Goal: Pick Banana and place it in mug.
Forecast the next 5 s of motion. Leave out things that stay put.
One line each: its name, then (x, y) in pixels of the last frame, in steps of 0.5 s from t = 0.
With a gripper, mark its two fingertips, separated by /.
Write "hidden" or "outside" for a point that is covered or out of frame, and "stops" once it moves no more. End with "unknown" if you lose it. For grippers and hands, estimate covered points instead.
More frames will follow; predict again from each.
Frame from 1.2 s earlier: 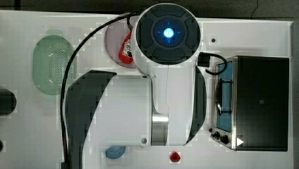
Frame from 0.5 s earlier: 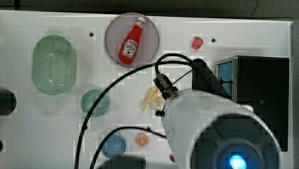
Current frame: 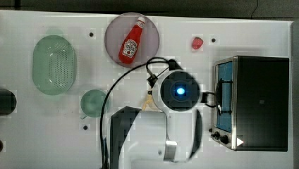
gripper: (172, 106)/(156, 87) (166, 115)/(152, 99) (169, 110)/(156, 96) (165, 108)/(152, 95) (163, 102)/(157, 95) (163, 105)/(157, 98) (163, 106)/(155, 98) (156, 102)/(146, 91) (99, 113)/(89, 102) (76, 120)/(67, 110) (89, 115)/(83, 107)

